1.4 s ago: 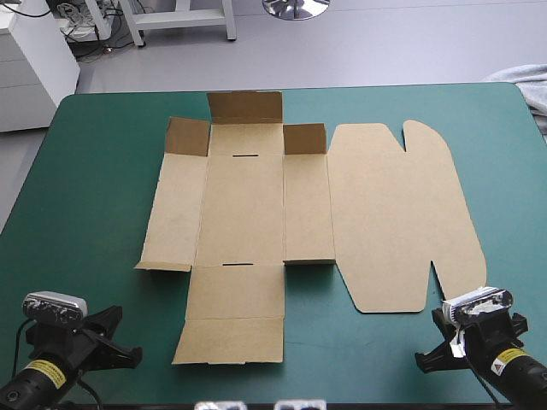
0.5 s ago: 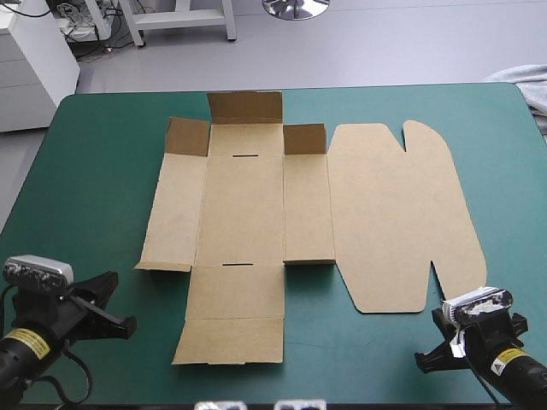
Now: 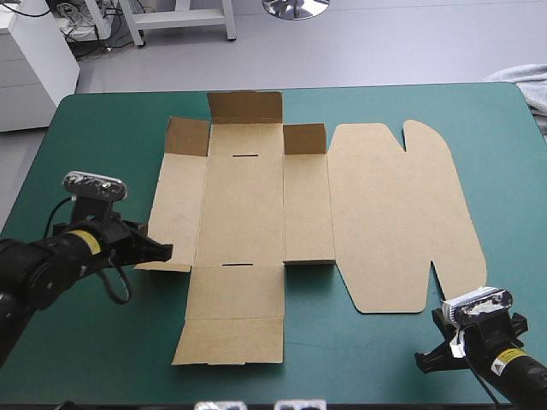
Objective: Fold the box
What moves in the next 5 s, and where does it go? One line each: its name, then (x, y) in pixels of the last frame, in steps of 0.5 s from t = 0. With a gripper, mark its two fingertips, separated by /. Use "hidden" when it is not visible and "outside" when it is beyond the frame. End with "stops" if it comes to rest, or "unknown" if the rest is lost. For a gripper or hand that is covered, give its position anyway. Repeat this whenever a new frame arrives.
brown cardboard box: (311, 222) (311, 222) (311, 222) (311, 222) (311, 222) (311, 222) (310, 220) (308, 222) (301, 245) (294, 268) (289, 279)
left gripper: (142, 226)/(147, 231) (137, 220)/(138, 225) (132, 214)/(129, 219) (144, 213)/(137, 220) (169, 215)/(158, 225) (185, 215)/(173, 226) (185, 211)/(177, 218) (190, 205)/(186, 208) (219, 190)/(219, 193) (248, 174)/(251, 177) (274, 179)/(275, 184)
right gripper: (433, 312)/(439, 309) (433, 312)/(439, 309) (433, 312)/(439, 309) (433, 312)/(439, 309) (433, 312)/(439, 309) (433, 312)/(439, 309) (433, 311)/(439, 309) (435, 306)/(441, 303) (450, 276)/(456, 273) (464, 246)/(471, 243) (457, 201)/(464, 198)

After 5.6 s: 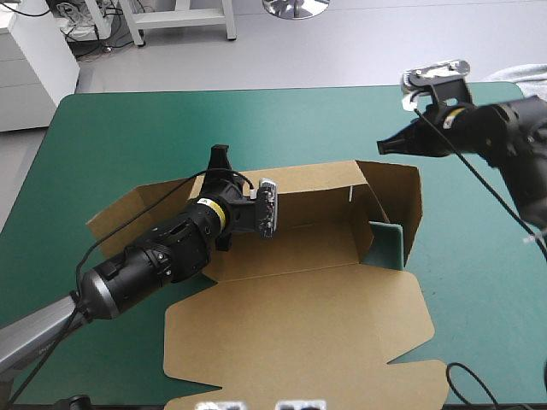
brown cardboard box: (287, 280) (286, 280) (286, 279) (284, 280) (281, 282) (280, 282) (279, 283) (278, 283) (282, 284) (299, 287) (297, 282)
left gripper: (278, 182)/(279, 187) (277, 181)/(278, 186) (277, 181)/(278, 186) (277, 180)/(278, 185) (277, 179)/(278, 184) (277, 179)/(277, 184) (276, 180)/(277, 185) (277, 182)/(278, 188) (280, 186)/(279, 196) (286, 193)/(283, 220) (282, 203)/(276, 240)
right gripper: (410, 126)/(416, 122) (384, 131)/(389, 126) (380, 137)/(382, 131) (373, 164)/(375, 157) (368, 194)/(369, 188) (362, 225)/(367, 215) (351, 240)/(366, 223) (341, 237)/(359, 219) (339, 219)/(354, 207) (351, 200)/(361, 195) (350, 193)/(359, 188)

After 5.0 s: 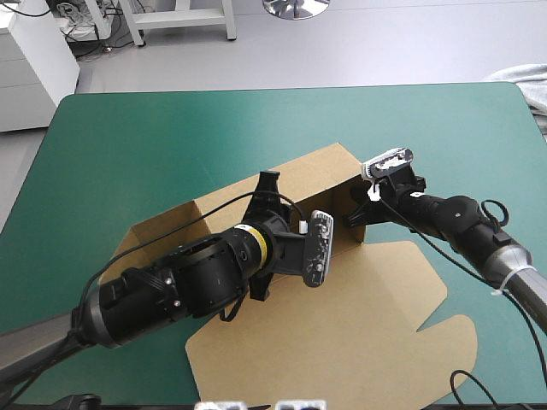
brown cardboard box: (297, 282) (297, 280) (297, 272) (309, 289) (313, 284) (310, 270) (302, 273) (301, 275) (301, 275) (312, 262) (326, 243)
left gripper: (289, 203)/(282, 247) (208, 205)/(202, 165) (101, 154)/(104, 156) (76, 143)/(82, 154) (77, 142)/(82, 153) (78, 142)/(84, 153) (79, 142)/(85, 153) (79, 142)/(85, 153) (85, 151)/(90, 159) (82, 159)/(86, 165) (73, 166)/(77, 171)
right gripper: (350, 193)/(359, 188) (347, 191)/(355, 186) (364, 177)/(372, 173) (375, 203)/(383, 199) (377, 194)/(383, 190) (365, 182)/(372, 179) (352, 181)/(365, 178) (355, 172)/(375, 170) (357, 196)/(372, 193) (373, 191)/(384, 187) (396, 167)/(405, 164)

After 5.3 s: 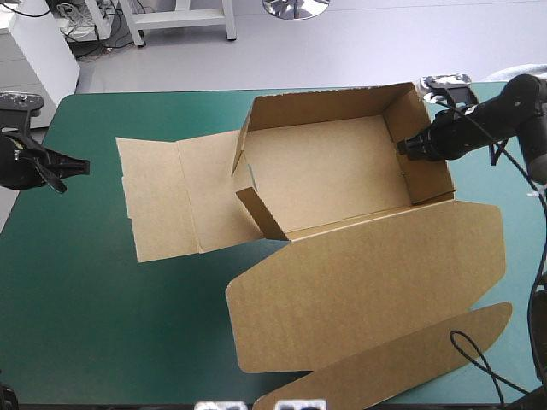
brown cardboard box: (333, 233) (325, 224) (322, 222) (328, 224) (332, 229) (335, 234) (335, 238) (319, 235) (302, 232) (295, 241) (302, 282)
left gripper: (68, 169)/(72, 173) (130, 194)/(131, 198) (186, 187)/(187, 191) (218, 174)/(218, 178) (224, 167)/(225, 173) (231, 160)/(231, 167) (234, 154)/(236, 161) (221, 150)/(232, 153) (208, 147)/(227, 145) (205, 149)/(215, 148) (215, 187)/(224, 187)
right gripper: (408, 155)/(416, 152) (406, 149)/(415, 146) (404, 148)/(413, 144) (404, 147)/(412, 143) (400, 145)/(409, 141) (397, 143)/(405, 140) (391, 142)/(400, 138) (375, 140)/(384, 138) (360, 139)/(369, 138) (358, 152)/(367, 150) (360, 200)/(369, 198)

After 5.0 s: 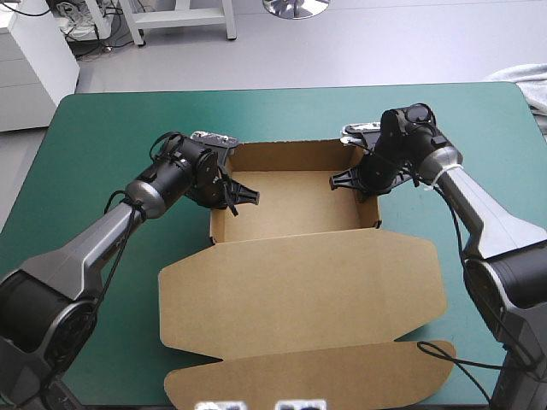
brown cardboard box: (302, 282) (308, 284) (310, 286) (312, 287) (314, 289) (314, 289) (314, 289) (314, 289) (314, 289) (331, 290) (373, 273)
left gripper: (215, 187)/(224, 187) (222, 195)/(231, 195) (221, 201)/(231, 200) (220, 206)/(231, 204) (216, 207)/(229, 205) (198, 190)/(212, 192) (179, 174)/(195, 179) (159, 179)/(174, 186) (139, 263)/(149, 269) (135, 288)/(144, 293) (135, 288)/(144, 293)
right gripper: (360, 200)/(369, 198) (363, 204)/(373, 202) (360, 205)/(374, 201) (357, 207)/(376, 200) (354, 206)/(378, 197) (355, 196)/(379, 187) (356, 187)/(380, 177) (356, 179)/(381, 170) (350, 194)/(375, 185) (355, 202)/(372, 195) (403, 185)/(412, 182)

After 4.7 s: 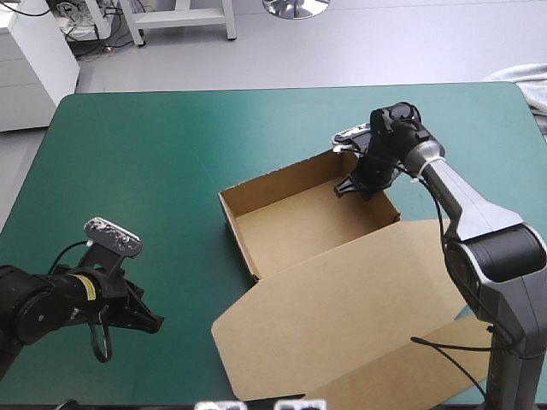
brown cardboard box: (346, 290) (399, 258) (451, 225) (468, 224) (472, 227) stops
left gripper: (135, 288)/(144, 293) (135, 288)/(144, 293) (135, 288)/(144, 293) (135, 288)/(144, 293) (135, 288)/(144, 293) (136, 285)/(145, 290) (139, 280)/(147, 286) (142, 274)/(150, 278) (145, 273)/(153, 277) (145, 289)/(153, 293) (144, 310)/(151, 313)
right gripper: (365, 198)/(373, 194) (438, 173)/(447, 171) (511, 149)/(520, 148) (537, 157)/(543, 158) (534, 162)/(545, 166) outside outside (404, 114)/(421, 109) (406, 225)/(417, 220) (411, 278)/(419, 273) (417, 304)/(424, 300)

